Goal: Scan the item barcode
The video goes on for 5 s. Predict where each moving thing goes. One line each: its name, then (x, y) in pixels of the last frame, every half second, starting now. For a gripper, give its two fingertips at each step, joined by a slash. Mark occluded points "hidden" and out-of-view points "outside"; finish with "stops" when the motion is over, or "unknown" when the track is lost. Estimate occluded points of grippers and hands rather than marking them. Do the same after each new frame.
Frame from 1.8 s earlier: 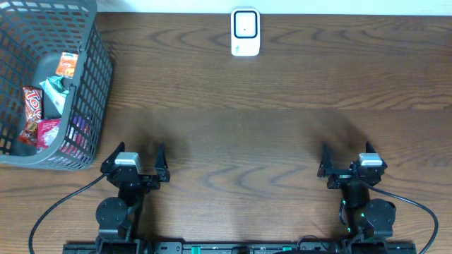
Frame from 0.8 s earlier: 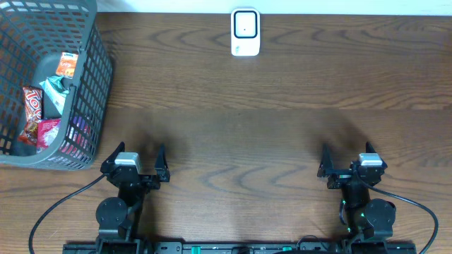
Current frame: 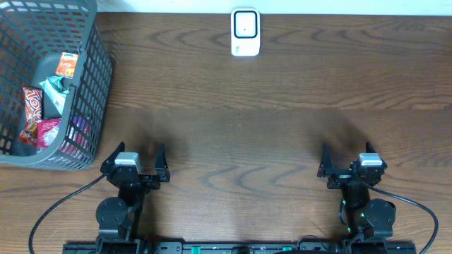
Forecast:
robot's left gripper: (125, 142)/(162, 145) (125, 142)/(162, 145) (125, 142)/(162, 145) (125, 142)/(162, 145) (156, 139)/(185, 153) (166, 144)/(188, 177) (123, 99)/(168, 130) (37, 1)/outside outside/(23, 55) (14, 113)/(41, 84) (41, 132)/(64, 105)

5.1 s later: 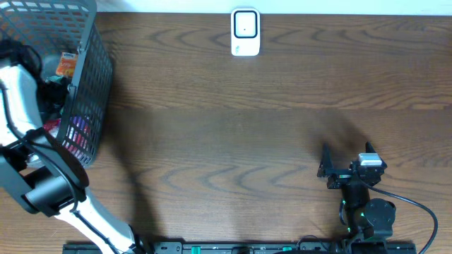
red and purple packet: (62, 136) (56, 131) (50, 125) (18, 88) (90, 44) (198, 59) (245, 89) (252, 99) stops
robot's left gripper: (45, 134)/(67, 107) (60, 147)/(77, 121) (66, 136)/(68, 135) outside (53, 24)/(55, 22) (222, 60)/(224, 60) (244, 88)/(257, 93) (211, 41)/(236, 48) (50, 28)/(84, 13) outside/(21, 48) (32, 83)/(53, 61)

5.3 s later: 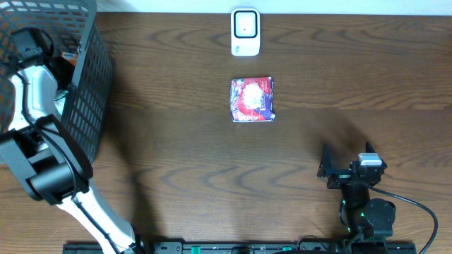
red and purple packet: (252, 99) (252, 99) (252, 99) (252, 99) (252, 99) (252, 99) (258, 100) (267, 100) stops
teal wrapped packet: (56, 94) (56, 94) (39, 71) (17, 43) (95, 30) (201, 66) (222, 96) (232, 100) stops
robot's left gripper: (49, 94)/(69, 75) (54, 99)/(72, 82) (66, 99)/(68, 97) (4, 48)/(7, 44) (136, 35)/(140, 33) (205, 79)/(209, 79) (219, 103)/(223, 103) (219, 97)/(242, 95) (121, 16)/(151, 7) (3, 43)/(29, 21) (36, 73)/(55, 52)

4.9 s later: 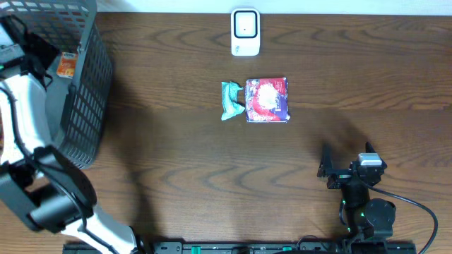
small orange packet: (67, 65) (67, 65) hidden hidden (62, 58) (7, 25) (136, 49) (201, 79) (210, 99) (210, 101) (210, 104)
robot's left gripper: (26, 70)/(45, 48) (60, 83)/(74, 63) (51, 68)/(74, 56) (66, 70)/(70, 68) (54, 62)/(59, 61) (21, 46)/(27, 42) (161, 60)/(166, 59) (199, 90)/(204, 90) (199, 96)/(221, 94) (139, 41)/(169, 33) outside/(31, 14)

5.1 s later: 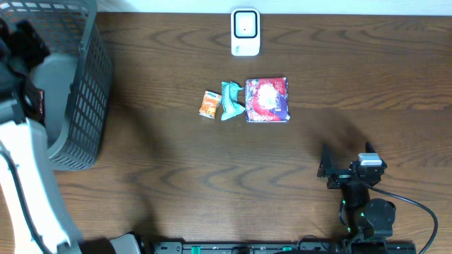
red candy bar: (32, 116) hidden hidden hidden hidden (37, 119) (38, 119) (42, 116) (45, 113) (20, 14) (113, 27)
robot's left gripper: outside/(24, 33) (1, 100)/(40, 94) (20, 117)/(53, 113) (26, 118)/(56, 112) (45, 119)/(46, 119) (27, 114)/(50, 109) (25, 114)/(52, 115) (35, 121)/(38, 121) (48, 104)/(49, 104) (16, 11)/(18, 11) (104, 0)/(105, 0)

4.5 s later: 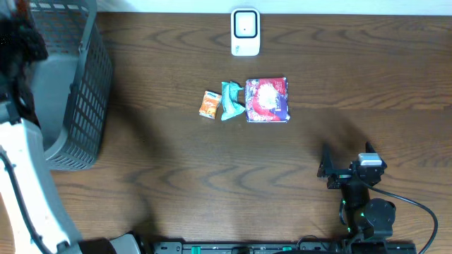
red candy bar: (20, 14) (113, 27) (170, 60) (187, 92) (189, 102) stops
robot's left gripper: (16, 11)/(18, 11) (104, 0)/(105, 0) (181, 61)/(182, 61) (186, 93)/(187, 92) (177, 98)/(198, 92) (151, 85)/(182, 73) stops
robot's right gripper: (325, 145)/(364, 143) (325, 145)/(364, 143) (325, 145)/(364, 143) (325, 145)/(364, 143) (325, 145)/(364, 143) (325, 145)/(364, 143) (320, 143)/(357, 138) (323, 167)/(333, 140) (326, 115)/(356, 108) (299, 66)/(330, 69) (279, 84)/(298, 89)

